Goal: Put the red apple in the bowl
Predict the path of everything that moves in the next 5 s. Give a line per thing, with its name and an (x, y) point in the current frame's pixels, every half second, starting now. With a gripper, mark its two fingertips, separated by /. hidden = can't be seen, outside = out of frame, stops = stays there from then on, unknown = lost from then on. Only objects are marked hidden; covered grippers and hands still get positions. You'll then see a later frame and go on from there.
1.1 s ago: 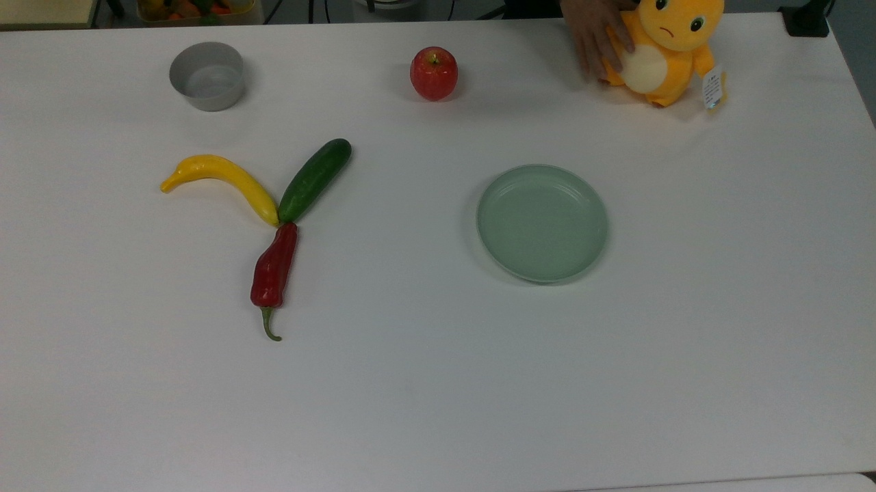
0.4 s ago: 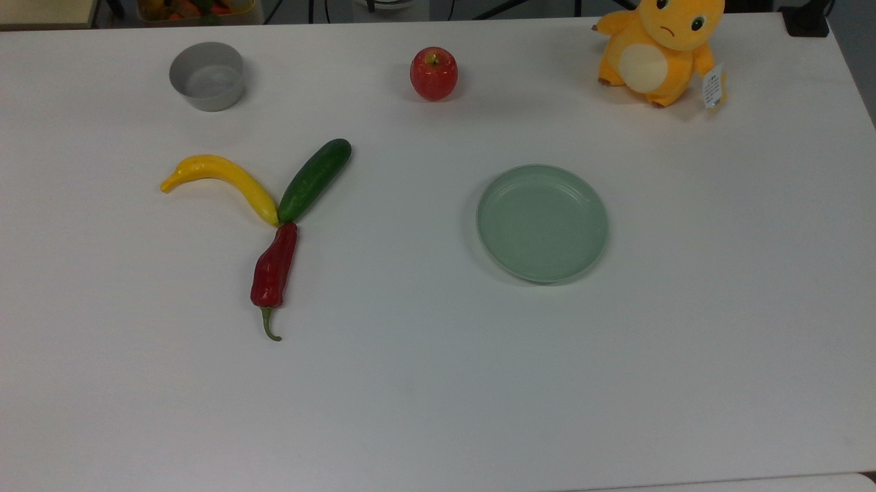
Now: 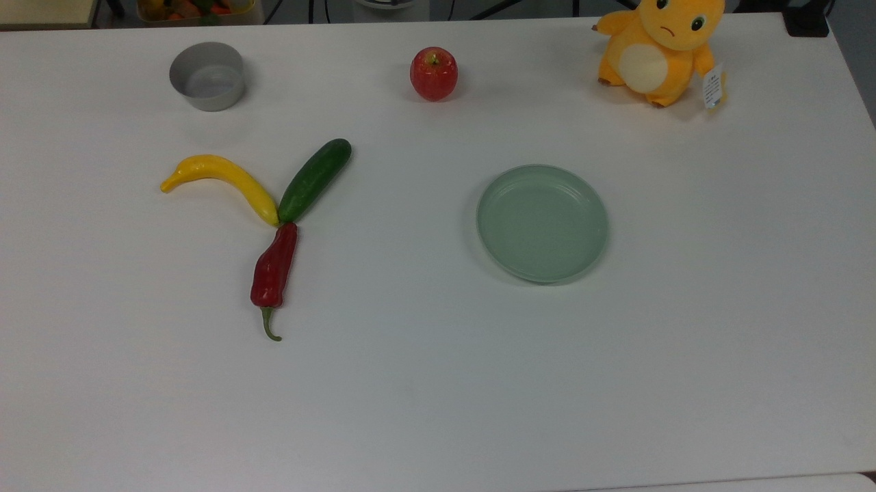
red apple: (434, 74) (434, 74) (434, 74) (434, 74) (434, 74) (434, 74) (432, 74) (427, 75) (424, 66) (386, 40) (317, 13)
gripper: (402, 4)/outside (426, 1)/outside (442, 14)/outside (437, 43)/(490, 30) (431, 66)/(483, 55) (416, 74)/(467, 64) (415, 82)/(464, 73) (415, 83)/(454, 75) (413, 74)/(453, 67) (388, 41)/(433, 37) (294, 9)/(343, 7)

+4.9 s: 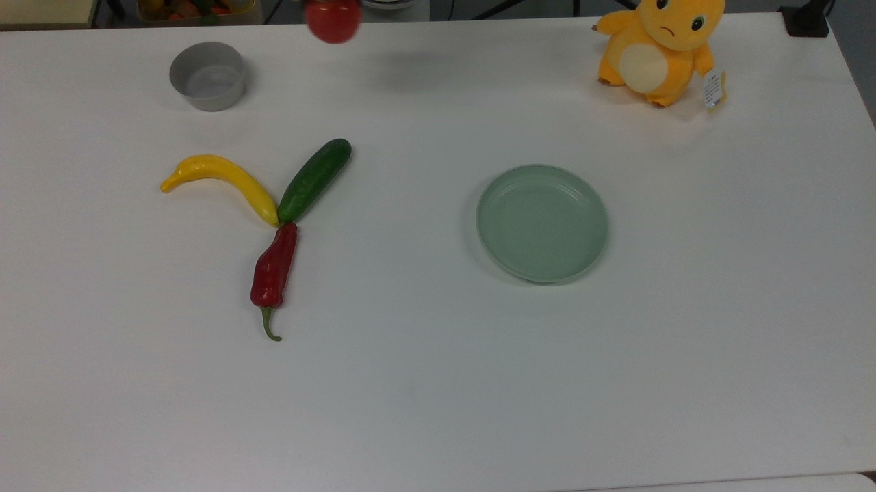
red apple: (333, 15) (202, 1) (190, 42) (205, 61) (210, 68) stops
gripper: (312, 13)/(361, 10) outside (175, 45)/(221, 41) (191, 65)/(234, 61) (198, 71)/(240, 67) (187, 67)/(240, 62) (173, 47)/(230, 42) outside outside outside (353, 40)/(432, 34)

